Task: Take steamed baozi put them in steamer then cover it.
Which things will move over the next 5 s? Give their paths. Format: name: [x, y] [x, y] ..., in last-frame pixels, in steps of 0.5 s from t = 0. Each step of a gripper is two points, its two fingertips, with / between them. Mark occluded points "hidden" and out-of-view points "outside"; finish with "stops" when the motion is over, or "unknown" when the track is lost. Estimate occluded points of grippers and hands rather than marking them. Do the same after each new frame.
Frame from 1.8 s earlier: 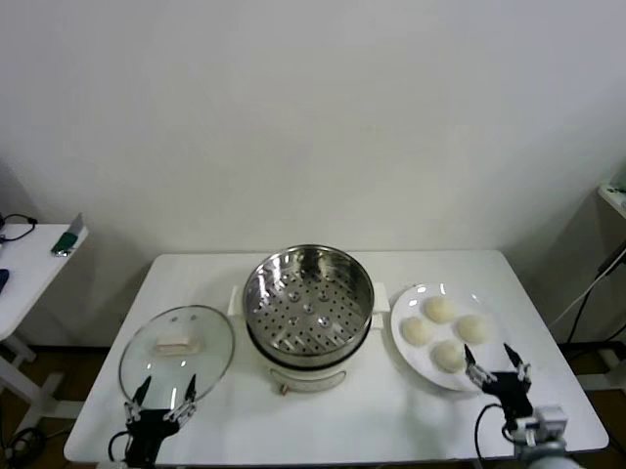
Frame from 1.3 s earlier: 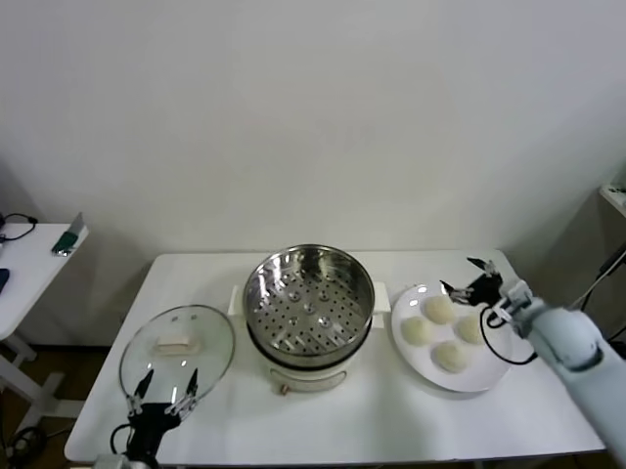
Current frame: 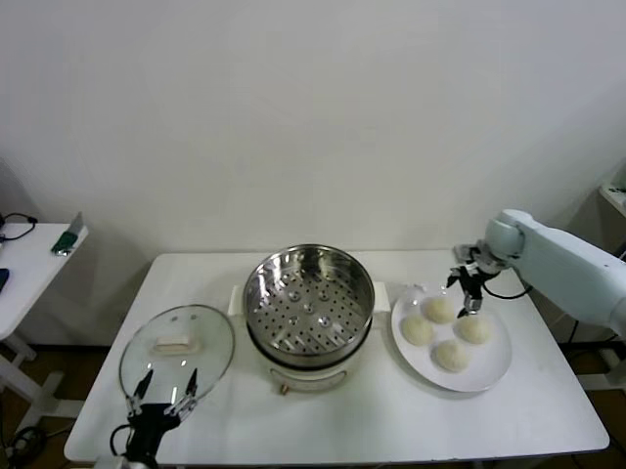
white baozi: [439, 310] [438, 309] [437, 305] [427, 283] [366, 254] [320, 269] [309, 282] stops
robot's left gripper: [151, 369]/[193, 367] [151, 368]/[194, 367] [153, 367]/[195, 366] [152, 368]/[195, 366] [151, 363]/[194, 362] [152, 364]/[195, 363] [152, 363]/[195, 362] [152, 362]/[195, 361] stops
robot's right gripper: [448, 291]/[457, 321] [442, 294]/[449, 323] [439, 294]/[444, 318] [416, 257]/[427, 281] [335, 236]/[361, 255] [298, 274]/[328, 280] [297, 276]/[325, 280] [293, 272]/[327, 278] [346, 236]/[379, 257] [426, 274]/[444, 308] [429, 303]/[439, 337]

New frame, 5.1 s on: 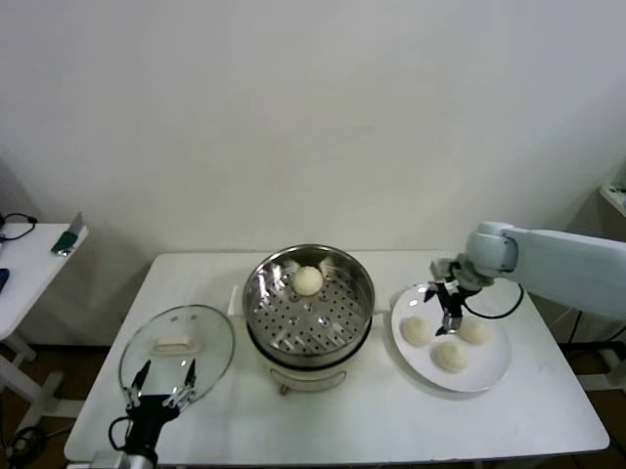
white baozi: [418, 330] [418, 330] [416, 330] [414, 278] [339, 271] [288, 280] [279, 300] [277, 307] stops
robot's right gripper: [427, 306]/[436, 339] [419, 316]/[426, 347] [419, 317]/[423, 340] [404, 249]/[410, 272] [318, 239]/[322, 266] [288, 276]/[291, 302] [281, 292]/[284, 319] [287, 281]/[290, 317] [386, 262]/[396, 299] [465, 312]/[478, 350] [462, 333]/[472, 370]

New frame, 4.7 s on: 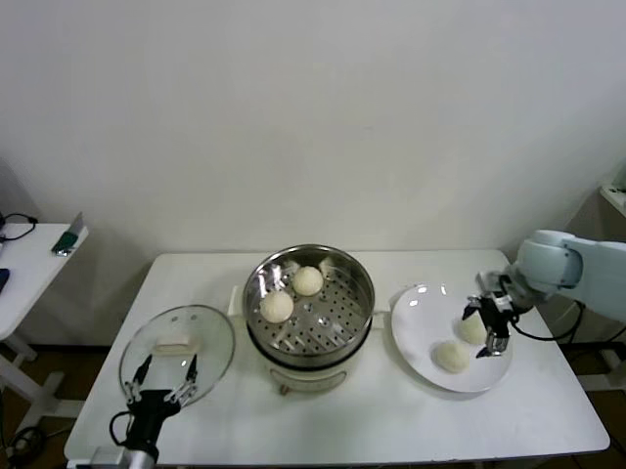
white baozi: [451, 356] [451, 356] [451, 356] [446, 336] [399, 260] [329, 297] [318, 331] [312, 338] stops
robot's right gripper: [467, 327]/[479, 364] [457, 337]/[466, 373] [450, 342]/[458, 372] [439, 314]/[452, 342] [372, 249]/[399, 273] [312, 299]/[345, 312] [303, 329]/[336, 338] [296, 331]/[334, 340] [322, 285]/[361, 299] [427, 248]/[456, 276] [474, 285]/[492, 317]

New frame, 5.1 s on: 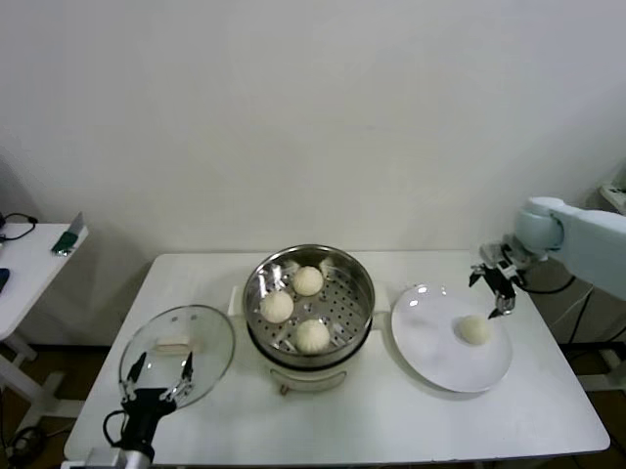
white baozi: [473, 329] [473, 329] [473, 329] [451, 293] [429, 257] [399, 274] [368, 290] [343, 304] stops
robot's left gripper: [144, 352]/[189, 351] [143, 354]/[188, 354] [142, 353]/[187, 352] [143, 351]/[188, 350] [144, 347]/[189, 346] [143, 346]/[188, 346] [141, 347]/[187, 347] [141, 346]/[187, 345] [139, 344]/[185, 344] [134, 343]/[181, 342] [127, 332]/[175, 333]
robot's right gripper: [475, 292]/[493, 324] [473, 310]/[487, 342] [470, 316]/[481, 345] [471, 307]/[481, 333] [412, 244]/[424, 272] [344, 254]/[352, 286] [342, 283]/[349, 313] [343, 291]/[351, 323] [337, 281]/[346, 317] [324, 212]/[315, 248] [407, 179]/[380, 205]

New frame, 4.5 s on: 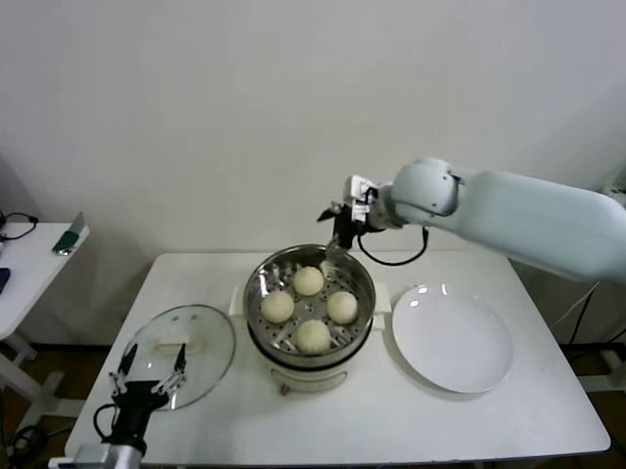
glass lid with white handle: [177, 358] [177, 358] [177, 358] [177, 358] [177, 358] [177, 358] [177, 358] [176, 358] [169, 349] [161, 319] [187, 295]
robot's left gripper: [134, 343]/[181, 342] [127, 332]/[175, 333] [110, 331]/[160, 335] [105, 328]/[144, 341] [140, 340]/[159, 357] [156, 332]/[169, 350] [162, 323]/[173, 341] [169, 328]/[173, 335] [164, 327]/[165, 329] [144, 289]/[146, 290] [172, 254]/[174, 257]
robot's right gripper: [324, 212]/[315, 248] [407, 179]/[380, 205] [471, 243]/[435, 257] [490, 333]/[452, 341] [494, 358]/[454, 364] [502, 370]/[461, 374] [510, 373]/[467, 375] [509, 375]/[467, 377] [512, 374]/[469, 375] [520, 372]/[476, 373] [519, 371]/[475, 371]

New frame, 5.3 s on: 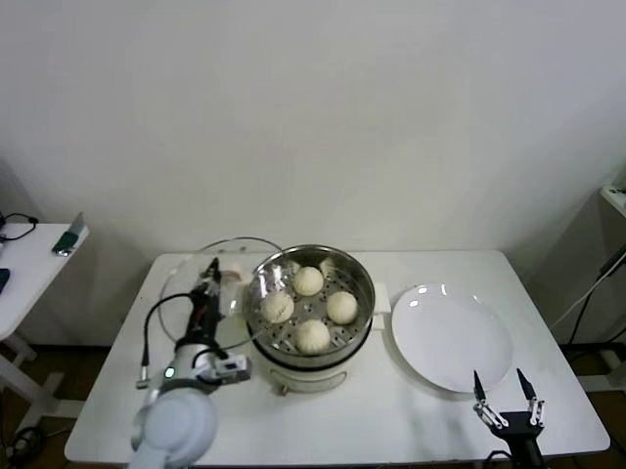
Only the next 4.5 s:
glass lid with white handle: [226, 294] [288, 290] [314, 294] [309, 300] stops
robot's left gripper: [216, 259]/[217, 261] [281, 252]/[282, 255] [310, 258]/[311, 261] [306, 264]/[307, 266] [306, 264]/[306, 266] [307, 267]/[308, 271] [306, 262]/[310, 284] [268, 263]/[292, 292] [178, 301]/[222, 315] [151, 342]/[196, 346]

